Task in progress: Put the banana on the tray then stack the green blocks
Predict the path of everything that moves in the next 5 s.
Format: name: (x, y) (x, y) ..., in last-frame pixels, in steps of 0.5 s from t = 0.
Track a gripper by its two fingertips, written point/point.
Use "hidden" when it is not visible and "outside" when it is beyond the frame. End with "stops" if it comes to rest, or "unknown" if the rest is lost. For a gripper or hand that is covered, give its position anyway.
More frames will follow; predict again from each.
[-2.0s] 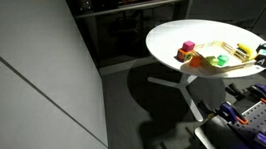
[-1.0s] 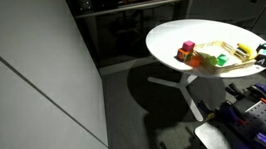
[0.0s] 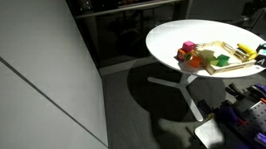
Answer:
gripper: (264, 20)/(248, 25) (263, 23)/(246, 27) (264, 25)/(248, 29) outside/(253, 29) outside/(251, 30) outside/(250, 33) outside/(253, 37) outside/(257, 41) outside/(258, 44) stops

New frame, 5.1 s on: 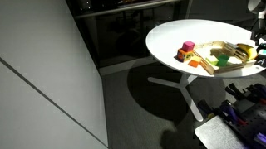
yellow banana: (248, 51) (248, 51) (248, 51) (248, 51) (248, 51) (247, 51) (246, 51) (244, 52) (242, 53) stops
gripper: outside/(257, 46) outside/(257, 46) outside/(256, 45) outside/(254, 45) outside/(252, 47) (264, 42)/(247, 46) (261, 40)/(245, 45) (261, 40)/(245, 45) (259, 39)/(244, 45) (257, 38)/(242, 43) (257, 37)/(242, 42)

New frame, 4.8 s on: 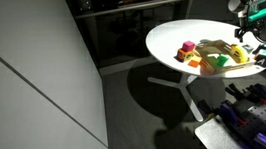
yellow banana: (241, 53) (241, 53) (238, 53) (232, 55) (228, 55) stops
gripper: (257, 37)/(242, 42) (257, 38)/(242, 43) (256, 42)/(241, 47) (246, 42)/(232, 47) (235, 42)/(223, 47) (226, 41)/(215, 46) (224, 45)/(212, 48) (224, 48)/(213, 52) (224, 48)/(214, 52) (228, 49)/(218, 54) (228, 52)/(220, 58)

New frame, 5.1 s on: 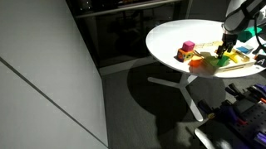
dark green block: (223, 60) (223, 60) (224, 59) (227, 56) (227, 53) (222, 49) (218, 48) (215, 50) (215, 53) stops
gripper: (228, 53)/(220, 58) (227, 54)/(220, 60) (228, 55)/(223, 59) (230, 52)/(225, 56) (231, 49)/(225, 53) (226, 46)/(220, 49) (221, 44)/(215, 48) (219, 46)/(213, 50) (218, 49)/(212, 52) (216, 50)/(210, 53) (219, 47)/(207, 53)

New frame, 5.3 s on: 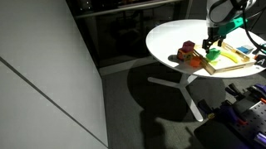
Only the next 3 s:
gripper: (219, 47)/(207, 53) (219, 42)/(207, 48) (225, 42)/(215, 48) (235, 42)/(224, 47) (241, 39)/(229, 44) (244, 35)/(231, 40) (245, 36)/(231, 41)

